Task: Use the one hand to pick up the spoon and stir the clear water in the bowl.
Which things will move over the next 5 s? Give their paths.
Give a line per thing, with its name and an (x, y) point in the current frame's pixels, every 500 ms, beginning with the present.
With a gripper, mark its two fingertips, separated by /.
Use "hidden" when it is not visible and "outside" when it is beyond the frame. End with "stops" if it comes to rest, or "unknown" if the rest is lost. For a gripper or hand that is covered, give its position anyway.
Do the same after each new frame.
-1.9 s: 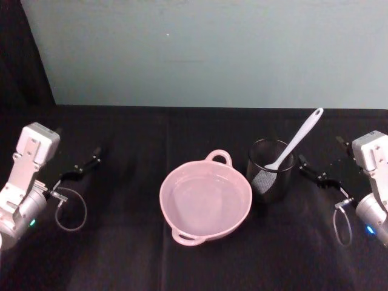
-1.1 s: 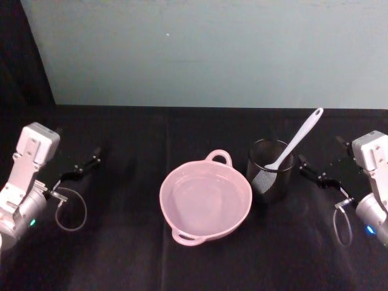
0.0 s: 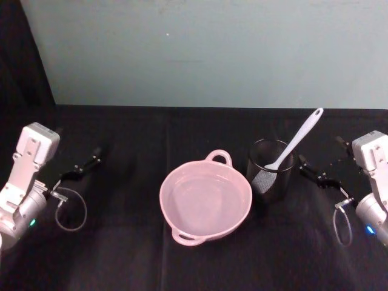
robot's right gripper: (302, 160)/(337, 142) (302, 160)/(337, 142) (302, 160)/(337, 142) (302, 160)/(337, 142) (303, 160)/(338, 142) (323, 156)/(363, 143) (310, 136)/(335, 139) (298, 122)/(313, 131) (298, 118)/(307, 124) (300, 122)/(304, 124) (299, 112)/(303, 111)

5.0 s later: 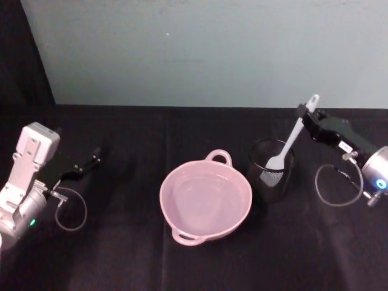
white spatula spoon: (288, 145) (289, 118) (289, 108) (281, 109) (244, 114) (213, 136) (208, 143) (203, 151) (212, 157) (201, 160) (187, 161)
robot's right gripper: (299, 112)/(303, 111) (291, 80)/(295, 77) (291, 75)/(295, 72) (290, 76)/(295, 73) (235, 82)/(239, 78) (207, 113)/(211, 109) (183, 137)/(186, 133) (190, 127)/(193, 124) (209, 130)/(213, 127) (183, 144)/(187, 140) (189, 128)/(193, 125)

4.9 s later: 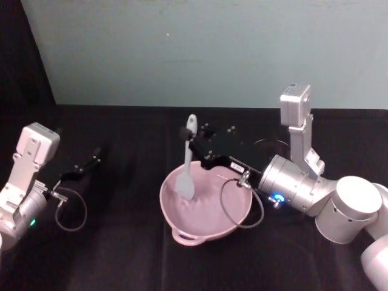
white spatula spoon: (188, 161) (186, 164) (183, 168) (183, 170) (193, 169) (202, 168) (194, 166) (206, 157) (219, 156) (199, 165) (194, 160)
robot's right gripper: (183, 133)/(187, 129) (216, 124)/(220, 120) (196, 143)/(200, 138) (173, 141)/(177, 137) (207, 127)/(211, 123) (216, 133)/(220, 129) (181, 143)/(185, 139) (200, 128)/(204, 125) (225, 126)/(229, 123) (190, 144)/(194, 140) (181, 136)/(186, 132)

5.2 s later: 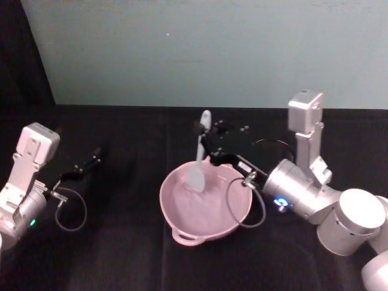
white spatula spoon: (199, 155) (221, 156) (200, 169) (189, 163) (215, 155) (217, 164) (190, 175) (191, 168) (216, 158) (214, 165) (187, 172)
robot's right gripper: (197, 128)/(201, 124) (224, 128)/(228, 125) (189, 147)/(193, 143) (180, 137)/(184, 133) (219, 125)/(223, 122) (219, 137)/(224, 134) (175, 155)/(179, 150) (183, 137)/(187, 133) (220, 125)/(224, 122) (207, 141)/(211, 137) (175, 149)/(180, 145)

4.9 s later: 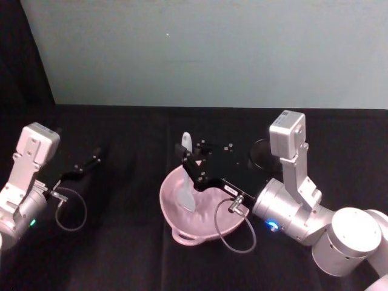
white spatula spoon: (187, 176) (187, 159) (236, 117) (279, 105) (279, 122) (279, 136) (281, 142) (283, 148) (285, 152) stops
robot's right gripper: (178, 150)/(182, 146) (182, 129)/(187, 125) (238, 82)/(242, 79) (287, 68)/(290, 66) (293, 83)/(296, 81) (282, 104)/(285, 103) (280, 115)/(283, 114) (281, 120)/(289, 117) (286, 132)/(304, 129) (301, 146)/(329, 136) (321, 150)/(356, 134)

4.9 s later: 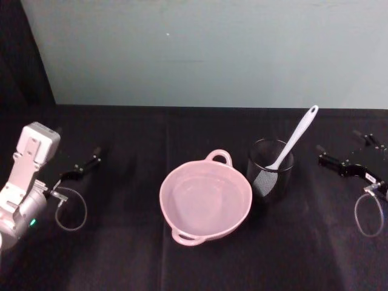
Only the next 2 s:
robot's right gripper: (319, 152)/(353, 137) (313, 152)/(345, 137) stops

